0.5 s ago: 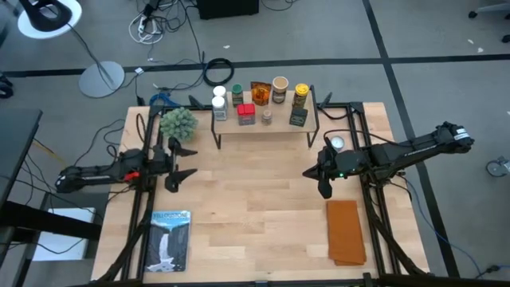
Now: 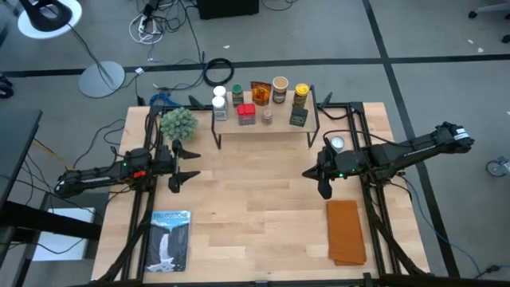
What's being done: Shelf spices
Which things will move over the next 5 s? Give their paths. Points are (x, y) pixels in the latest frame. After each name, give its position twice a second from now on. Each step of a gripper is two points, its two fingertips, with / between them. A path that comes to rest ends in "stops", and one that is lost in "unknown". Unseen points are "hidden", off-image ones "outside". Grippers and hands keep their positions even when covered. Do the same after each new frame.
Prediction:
robot's left gripper: (201, 157)/(200, 172) (200, 158)/(199, 174) (200, 158)/(199, 174) (199, 156)/(197, 173) (198, 161)/(198, 168) (198, 167)/(198, 167) stops
robot's right gripper: (302, 175)/(303, 175) (302, 175)/(302, 174) (302, 175)/(302, 175) (302, 175)/(302, 174) (300, 174)/(300, 174) (300, 175)/(300, 174) (312, 170)/(312, 170) (312, 167)/(312, 166) (313, 173)/(313, 172) (315, 174)/(315, 173) (318, 169)/(318, 168)

